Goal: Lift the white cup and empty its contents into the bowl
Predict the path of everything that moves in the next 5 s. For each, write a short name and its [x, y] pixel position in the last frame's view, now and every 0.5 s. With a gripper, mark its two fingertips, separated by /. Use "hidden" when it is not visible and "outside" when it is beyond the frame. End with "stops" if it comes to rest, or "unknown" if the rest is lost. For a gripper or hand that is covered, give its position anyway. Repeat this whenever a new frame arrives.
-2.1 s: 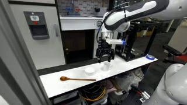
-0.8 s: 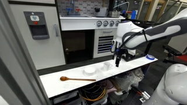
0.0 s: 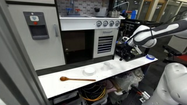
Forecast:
gripper: [119, 55]/[120, 60] [117, 58]/[120, 63] [116, 58]/[119, 63] [116, 59]/[119, 64] [116, 60]/[118, 65] [114, 61]/[117, 66] [114, 62]/[116, 67] [114, 62]/[116, 67] [113, 63]/[116, 68] [112, 64]/[114, 69] [110, 64]/[113, 69]

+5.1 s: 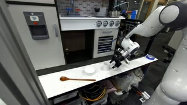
white cup: [107, 66] [107, 66] [107, 66] [107, 67] [107, 68] [108, 67] [106, 64] [105, 61] [103, 60] [103, 59] [102, 58]
gripper: [110, 64]/[113, 68] [110, 64]/[113, 69] [110, 64]/[113, 69] [110, 66]/[112, 68] [112, 67]/[112, 68] [113, 66]/[113, 67] [111, 62]/[112, 63] [109, 60]/[110, 60] [108, 57]/[108, 58] [107, 55]/[107, 56] [106, 56]/[107, 56]

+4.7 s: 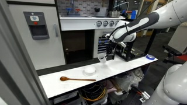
white cup: [102, 58] [102, 58] [102, 58] [102, 58] [102, 58] [103, 58] [104, 59] [102, 57] [98, 56] [97, 58] [98, 59]
small dark beans: [103, 59] [103, 59] [103, 59] [103, 59] [103, 59] [103, 59] [104, 59] [102, 57] [98, 57] [97, 59] [98, 59]
gripper: [107, 56]/[107, 56] [106, 56]/[107, 56] [107, 56]/[107, 56] [107, 56]/[107, 56] [107, 56]/[107, 56] [107, 56]/[107, 56] [108, 56]/[108, 56] [105, 52]/[106, 53] [101, 52]/[102, 53] [100, 54]/[100, 54] [100, 54]/[101, 55]

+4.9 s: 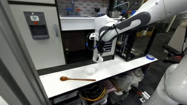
small dark beans: [98, 59] [98, 60] [96, 60] [96, 61] stops
gripper: [100, 54]/[101, 55] [100, 54]/[101, 55] [99, 55]/[99, 55] [98, 55]/[98, 56] [97, 56]/[98, 57] [97, 56]/[98, 57] [96, 56]/[97, 56] [96, 56]/[96, 57] [96, 57]/[97, 58] [96, 57]/[97, 57] [95, 56]/[96, 56]

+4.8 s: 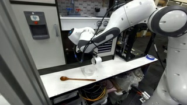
gripper: [96, 56]/[96, 56] [95, 56]/[95, 56] [95, 56]/[96, 57] [95, 56]/[96, 57] [95, 56]/[96, 56] [96, 55]/[96, 56] [94, 55]/[95, 55] [92, 55]/[93, 55] stops

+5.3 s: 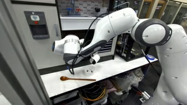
small dark beans: [93, 63] [92, 66] [92, 68] [91, 68] [91, 69] [91, 70] stops

